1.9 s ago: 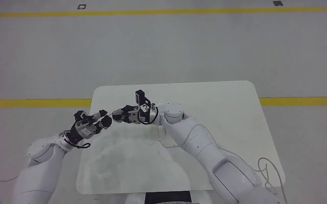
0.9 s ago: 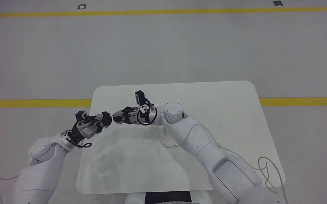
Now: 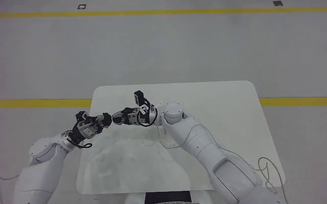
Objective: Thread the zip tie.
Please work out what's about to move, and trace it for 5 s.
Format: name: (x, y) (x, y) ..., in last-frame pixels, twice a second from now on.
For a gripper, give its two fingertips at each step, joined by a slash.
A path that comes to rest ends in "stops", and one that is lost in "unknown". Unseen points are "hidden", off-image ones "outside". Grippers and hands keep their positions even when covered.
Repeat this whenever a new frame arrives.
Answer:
black zip tie: (109, 117) (108, 119) (106, 119) (103, 118) (100, 115) (99, 113) stops
robot's left gripper: (111, 117)/(110, 115) (110, 117)/(110, 117) (108, 118)/(107, 117) (104, 117)/(104, 117) (99, 114)/(99, 113) (101, 111)/(100, 111) stops
robot's right gripper: (111, 116)/(112, 116) (111, 117)/(111, 117) (115, 106)/(118, 121) (122, 98)/(125, 123) (122, 98)/(125, 123) (122, 98)/(125, 123) (122, 98)/(125, 123) (120, 98)/(132, 117) (130, 111)/(153, 117) (138, 116)/(163, 114) (140, 126)/(165, 119)

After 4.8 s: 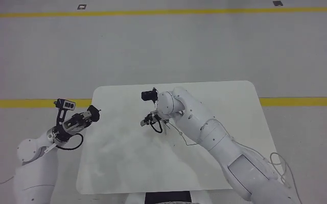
robot's right gripper: (139, 125)/(165, 119) (142, 128)/(167, 121) (143, 127)/(167, 121) (150, 126)/(166, 121) (155, 127)/(165, 123) (158, 126)/(164, 123) (161, 125)/(164, 124) (162, 123)/(162, 123) (160, 125)/(165, 122) (162, 126)/(163, 126) (161, 124)/(162, 124)

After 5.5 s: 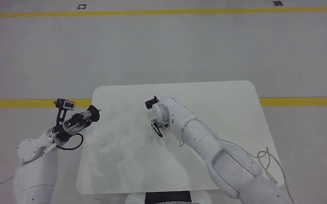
black zip tie: (97, 112) (97, 112) (97, 112) (97, 112) (97, 112) (97, 112) (97, 112) (98, 111) (99, 111) (101, 110) (105, 109)
black zip tie: hidden hidden hidden hidden hidden hidden (140, 118) (137, 115) (134, 108) (131, 98) (128, 93)
robot's left gripper: (98, 110)/(98, 110) (98, 110)/(98, 110) (98, 110)/(98, 110) (98, 110)/(98, 110) (98, 110)/(98, 110) (98, 110)/(98, 110) (98, 110)/(98, 110) (98, 110)/(98, 110) (101, 109)/(101, 109) (103, 108)/(102, 108) (108, 109)/(108, 109)
robot's right gripper: (158, 126)/(164, 124) (158, 127)/(164, 125) (160, 126)/(160, 126) (156, 124)/(156, 124) (155, 123)/(155, 123) (148, 122)/(148, 122) (139, 120)/(139, 120) (138, 120)/(138, 120) (131, 106)/(131, 106) (130, 99)/(131, 99) (126, 92)/(126, 93)

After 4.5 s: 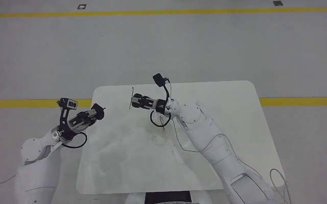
black zip tie: (101, 110) (105, 109) (109, 109) (112, 104) (113, 103) stops
black zip tie: (131, 98) (128, 93) (126, 91) (127, 86) (126, 87) (125, 87) (125, 87) (125, 87) (125, 88) stops
robot's left gripper: (103, 108)/(102, 108) (108, 109)/(108, 109) (110, 107)/(110, 107) (113, 102)/(113, 102) (115, 100)/(115, 100) stops
robot's right gripper: (130, 99)/(131, 99) (126, 92)/(126, 93) (125, 92)/(125, 92) (126, 87)/(126, 87) (125, 87)/(125, 87) (124, 88)/(125, 88) (124, 88)/(125, 88) (124, 88)/(125, 88) (122, 89)/(123, 89) stops

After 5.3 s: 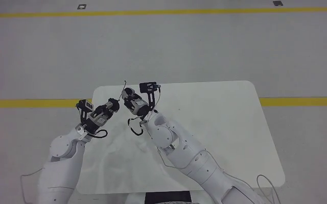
black zip tie: (123, 91) (123, 91) (123, 91) (123, 91) (123, 91) (124, 89) (127, 86) (125, 86) (123, 88) stops
robot's right gripper: (122, 91)/(122, 91) (122, 91)/(123, 91) (122, 91)/(122, 91) (123, 90)/(123, 90) (122, 92)/(122, 91) (123, 89)/(123, 89) (126, 86)/(127, 86) (124, 86)/(125, 86) (122, 89)/(123, 89) stops

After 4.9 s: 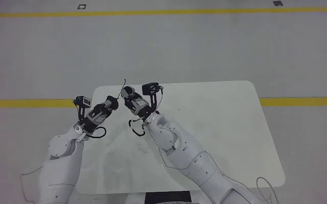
black zip tie: (122, 89) (122, 89) (122, 90) (122, 91) (120, 93) (119, 94) (119, 96) stops
robot's right gripper: (121, 89)/(121, 89) (122, 89)/(122, 89) (122, 90)/(122, 90) (122, 91)/(122, 91) (119, 94)/(120, 94) (118, 95)/(118, 95) (119, 95)/(119, 95) (118, 97)/(118, 97) (114, 98)/(122, 95) (110, 95)/(126, 89) (118, 91)/(118, 91)

